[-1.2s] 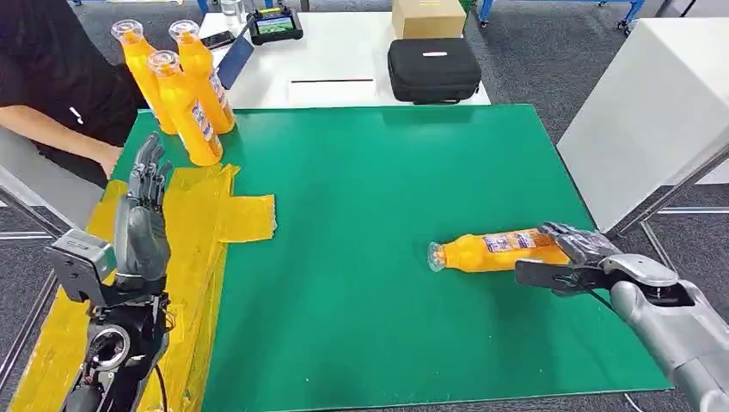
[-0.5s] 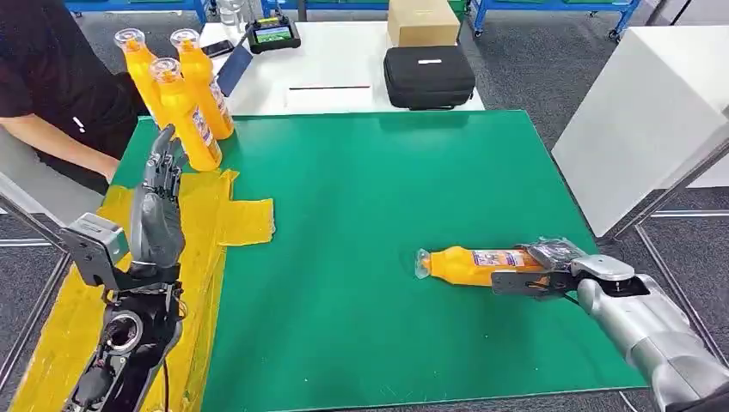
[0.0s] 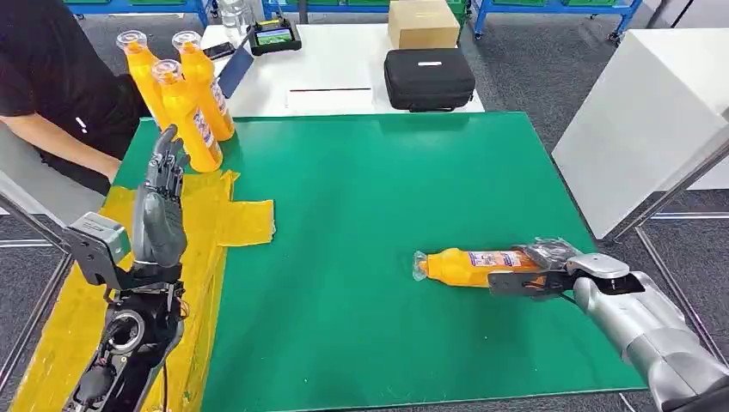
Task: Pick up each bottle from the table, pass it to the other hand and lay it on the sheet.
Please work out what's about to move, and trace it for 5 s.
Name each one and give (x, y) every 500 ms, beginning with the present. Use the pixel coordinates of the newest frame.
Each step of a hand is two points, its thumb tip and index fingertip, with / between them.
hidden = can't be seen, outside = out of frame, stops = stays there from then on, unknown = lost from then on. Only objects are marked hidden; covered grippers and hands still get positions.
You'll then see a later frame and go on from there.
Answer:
orange juice bottle: (484, 269) (452, 241) (419, 213) (376, 186) (305, 162) (281, 151) (265, 181) (248, 211) (241, 224) (242, 224) (207, 220)
left robot hand: (153, 197)/(172, 127) (179, 210)/(187, 141) (206, 224)/(201, 155) (234, 233)/(218, 163) (257, 226)/(241, 149) (253, 214)/(244, 144) (254, 214)/(243, 149) (255, 215)/(242, 153) (255, 215)/(245, 168) (256, 215)/(249, 178) (229, 212)/(210, 176)
right robot hand: (518, 287)/(516, 247) (482, 276)/(484, 229) (446, 266)/(453, 210) (403, 253)/(413, 191) (344, 234)/(351, 169) (316, 233)/(332, 171) (302, 262)/(315, 198) (288, 291)/(298, 226) (282, 303)/(290, 237) (281, 305)/(287, 234) (312, 282)/(316, 219)

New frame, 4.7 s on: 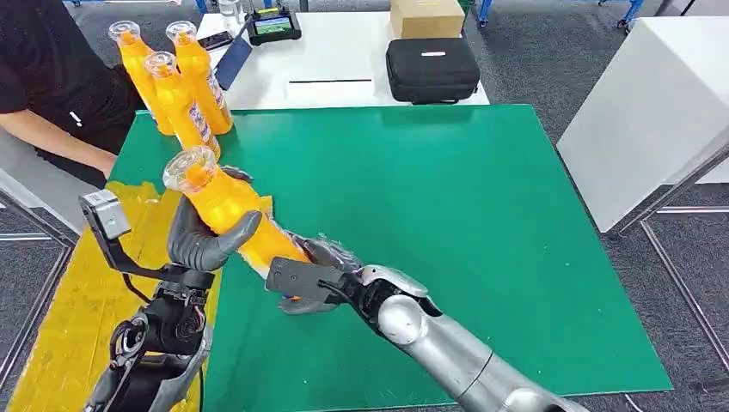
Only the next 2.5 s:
orange juice bottle: (243, 224) (184, 217) (150, 221) (156, 241) (164, 259) (176, 274)
left robot hand: (256, 215)/(249, 179) (211, 209)/(184, 174) (189, 217)/(157, 181) (202, 244)/(188, 204) (211, 268)/(211, 224) (216, 288)/(224, 241)
right robot hand: (280, 305)/(285, 232) (333, 266)/(337, 210) (372, 239)/(374, 193) (392, 229)/(388, 183) (402, 224)/(395, 177) (399, 226)/(390, 179)

